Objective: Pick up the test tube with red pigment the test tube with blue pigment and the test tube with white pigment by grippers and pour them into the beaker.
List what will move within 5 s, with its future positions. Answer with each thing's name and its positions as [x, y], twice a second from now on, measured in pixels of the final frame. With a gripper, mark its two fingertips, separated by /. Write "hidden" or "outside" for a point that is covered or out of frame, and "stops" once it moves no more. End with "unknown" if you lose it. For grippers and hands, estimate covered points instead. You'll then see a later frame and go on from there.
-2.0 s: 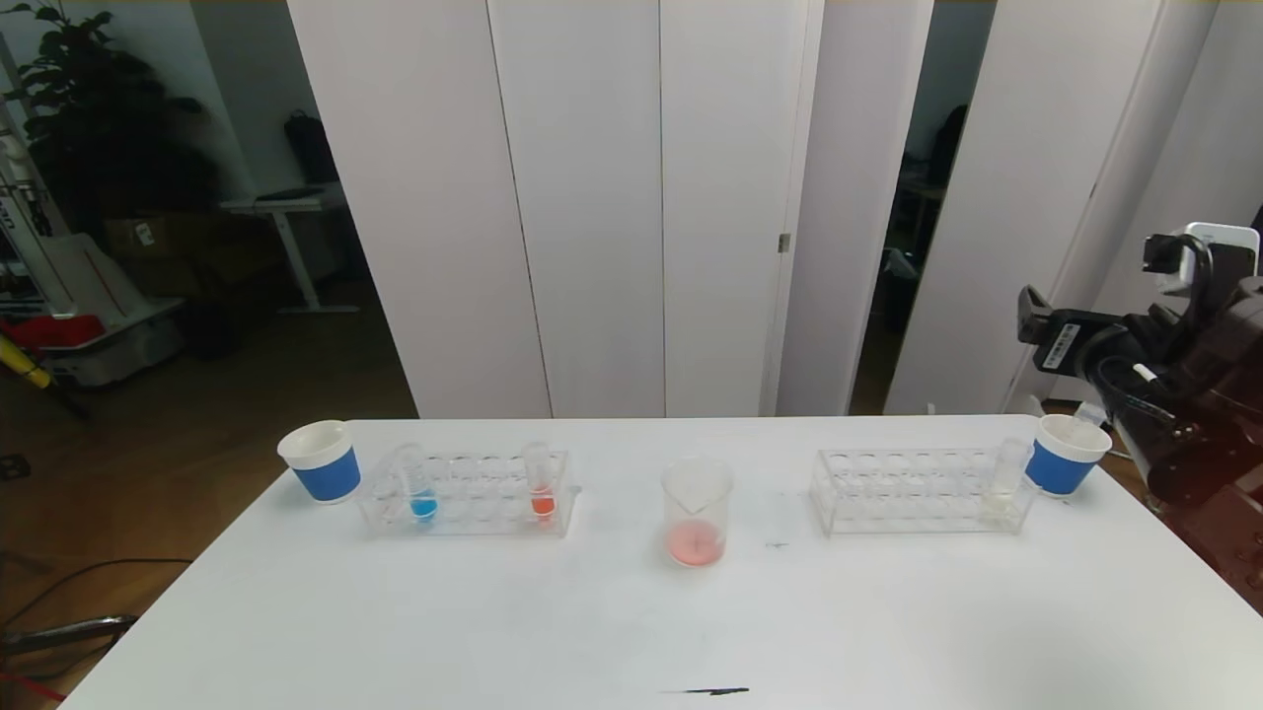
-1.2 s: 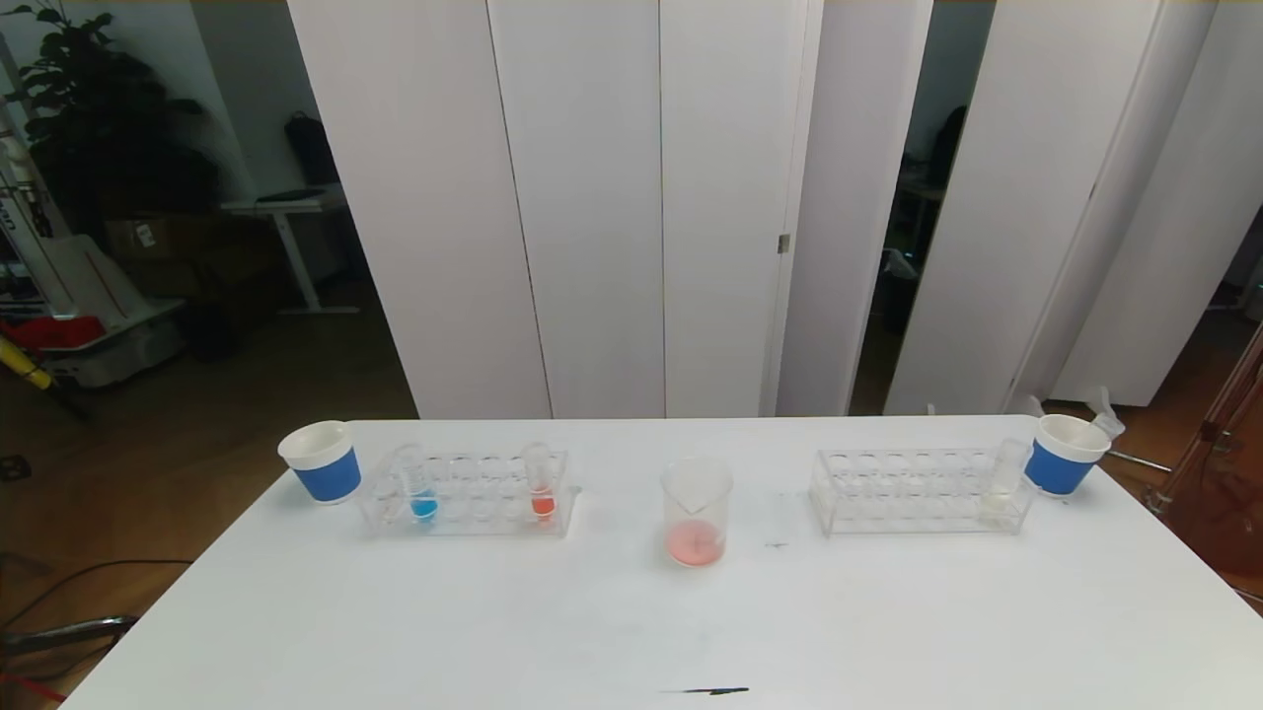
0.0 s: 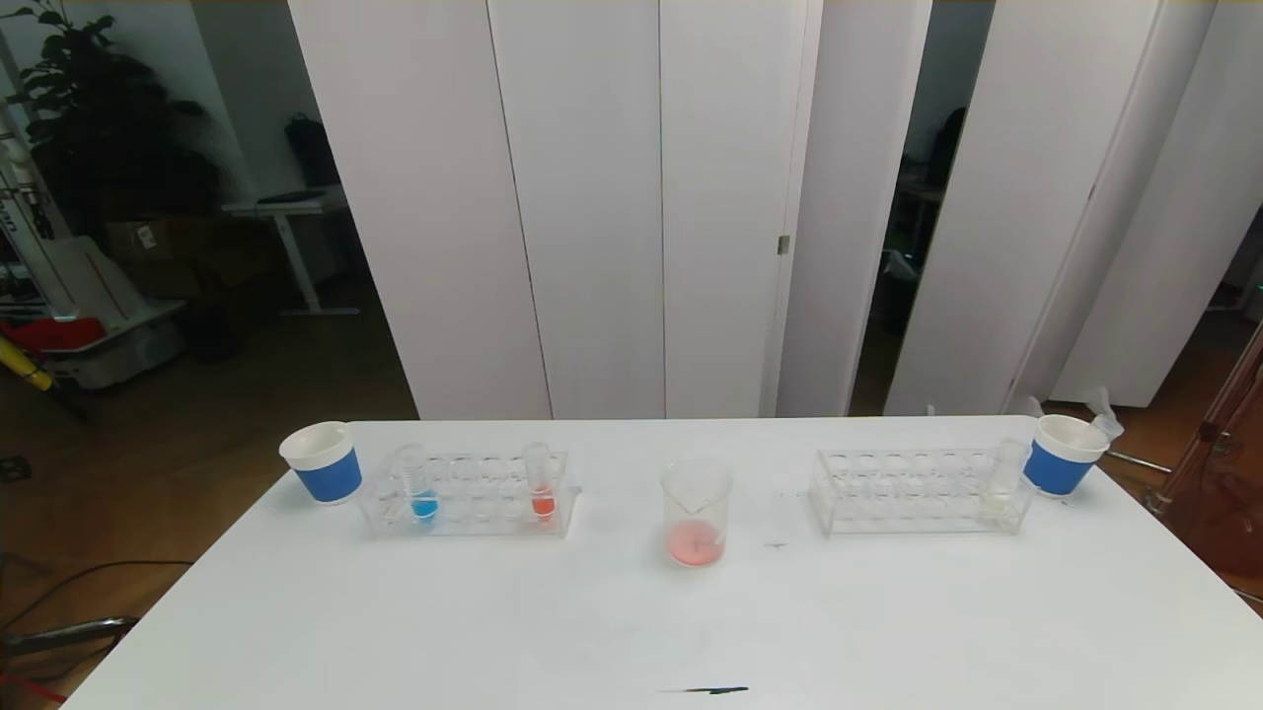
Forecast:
robot's left gripper: outside outside outside outside outside outside outside outside outside outside/[122, 610] [150, 502]/[289, 514]

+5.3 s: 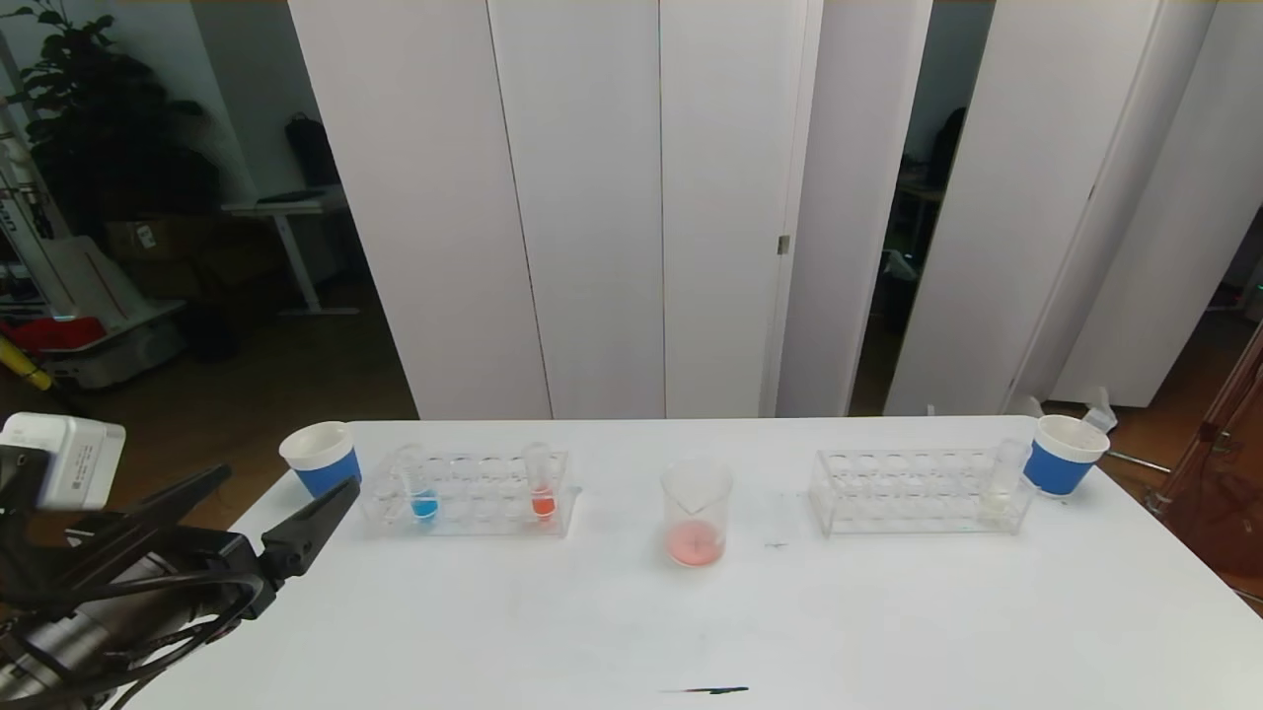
robot's left gripper: [227, 474]/[350, 481] [294, 451]/[401, 454] [343, 472]/[437, 474] [367, 459]/[455, 460] [384, 453]/[467, 451] [381, 462]/[461, 457] [377, 458]/[456, 452] [375, 457]/[453, 451] [359, 456]/[439, 448] stops

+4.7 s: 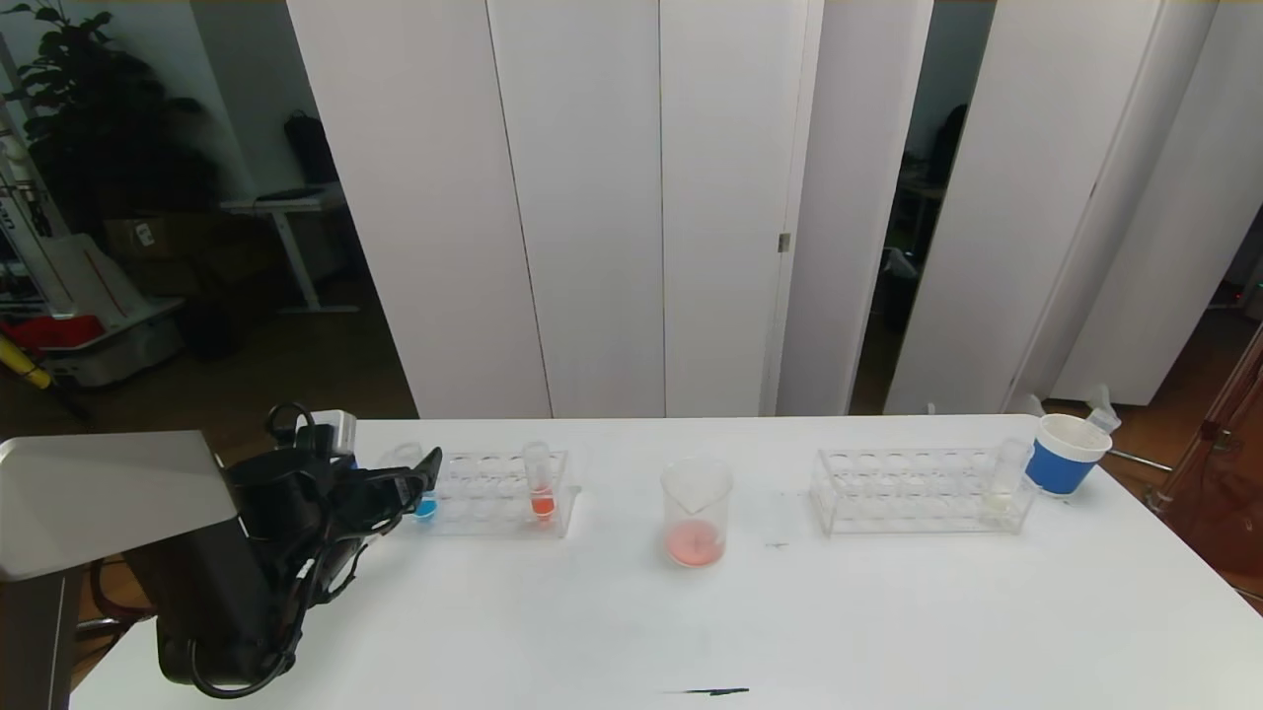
test tube with blue pigment: [416, 487] [416, 487] [416, 487] [416, 487] [413, 487] [412, 482] [411, 476] [406, 458] [397, 425] [390, 384] [416, 319]
robot's left gripper: [356, 461]/[437, 452] [357, 465]/[439, 456] [356, 464]/[438, 455] [359, 464]/[440, 455] [387, 460]/[416, 457] [390, 461]/[414, 458] [396, 454]/[421, 452] [391, 429]/[416, 427] [383, 398]/[410, 397] [376, 355]/[403, 354] [403, 276]/[430, 278]

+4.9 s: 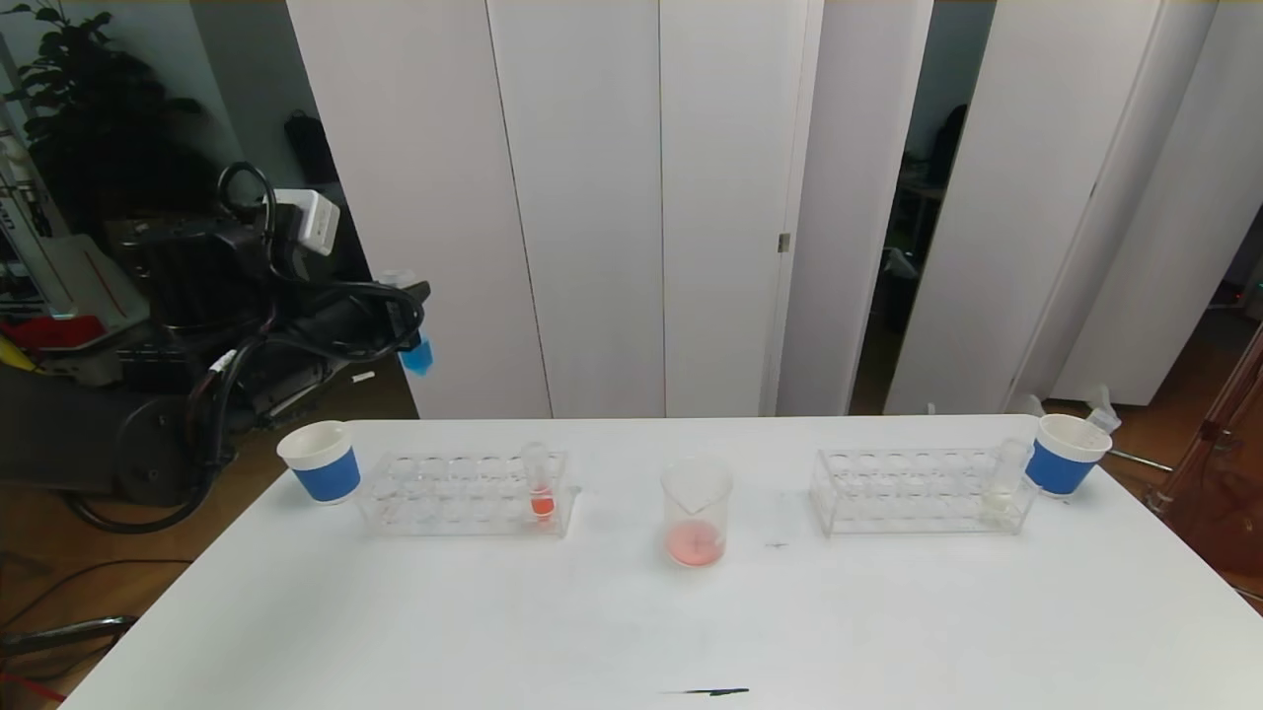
test tube with blue pigment: [408, 323] [466, 292] [560, 296] [639, 318] [687, 349] [696, 368] [692, 372] [687, 378] [680, 387] [673, 396] [671, 402]
robot's left gripper: [396, 288]/[424, 289] [469, 245]/[492, 256] [569, 262]/[586, 282] [653, 289]/[665, 313] [704, 331]/[709, 359] [716, 349]/[719, 378] [713, 353]/[716, 381] [707, 357]/[709, 385] [704, 376]/[706, 402] [692, 384]/[694, 409] [689, 391]/[690, 414]

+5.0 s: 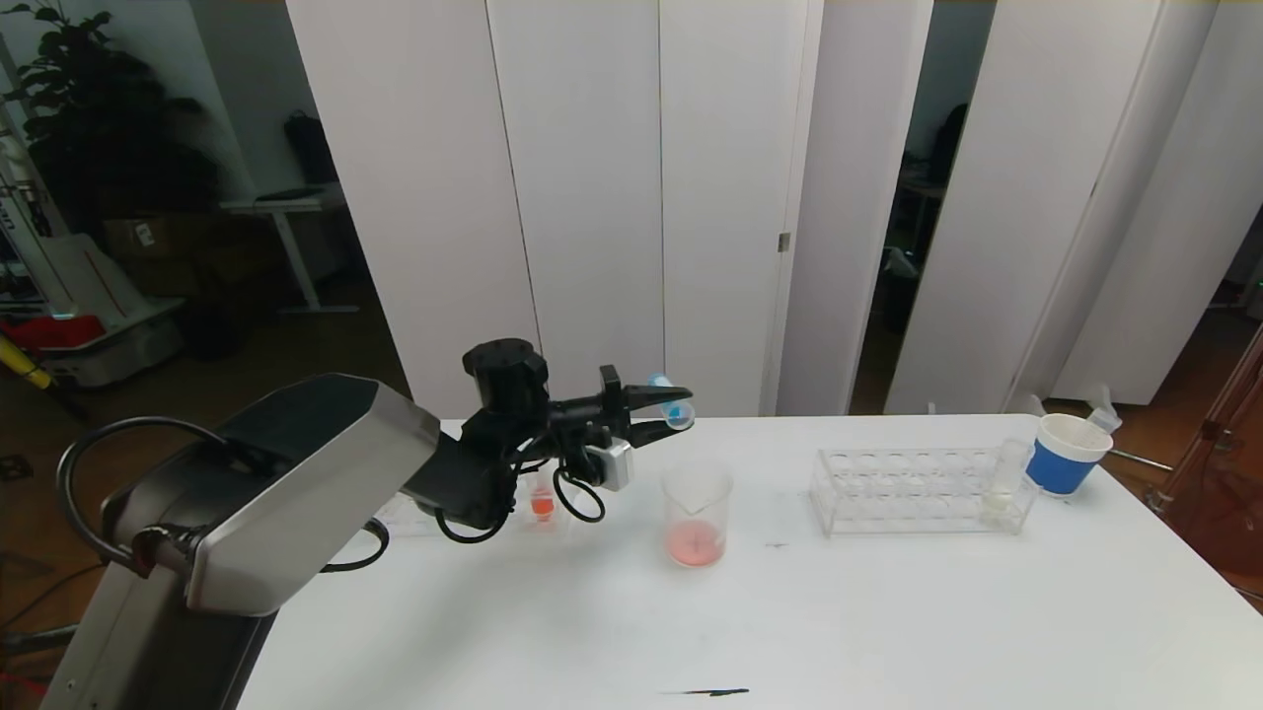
test tube with blue pigment: [671, 402] [669, 406] [669, 408] [665, 402] [661, 394] [661, 387] [661, 380] [661, 381] [659, 402] [641, 391] [612, 331]
robot's left gripper: [689, 391]/[690, 414] [688, 398]/[689, 421] [688, 401]/[688, 424] [684, 397]/[684, 418] [682, 390]/[682, 411] [683, 385]/[682, 405] [683, 377]/[682, 397] [683, 375]/[682, 395] [679, 393]/[679, 417] [662, 373]/[663, 399] [628, 315]/[632, 340]

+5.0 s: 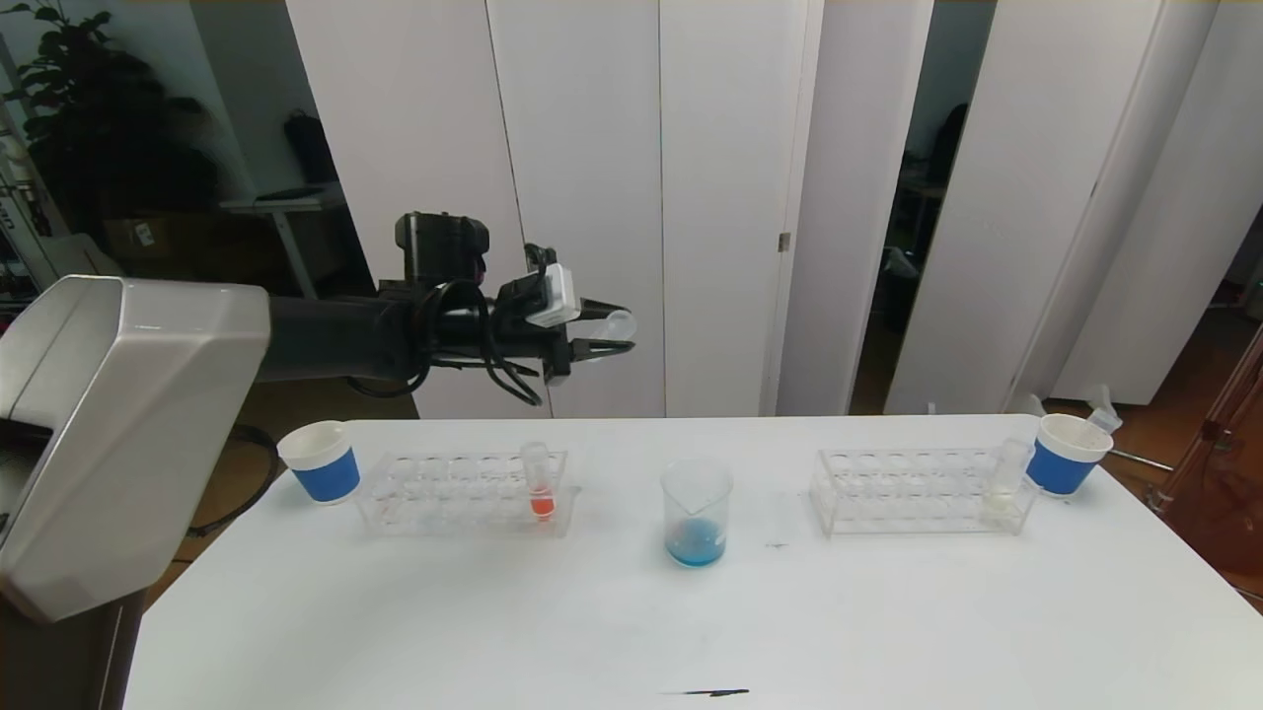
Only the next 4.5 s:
test tube with blue pigment: [612, 331] [541, 302] [458, 266] [367, 262] [311, 291] [288, 319] [284, 349] [287, 378] [300, 400] [313, 423]
robot's left gripper: [628, 315]/[632, 340] [576, 276]/[586, 294] [460, 233]/[477, 242] [360, 226]/[383, 229] [306, 259]/[329, 259] [283, 290]/[308, 290] [272, 321]/[298, 320] [284, 351]/[309, 351] [299, 379]/[323, 379] [306, 396]/[330, 396]

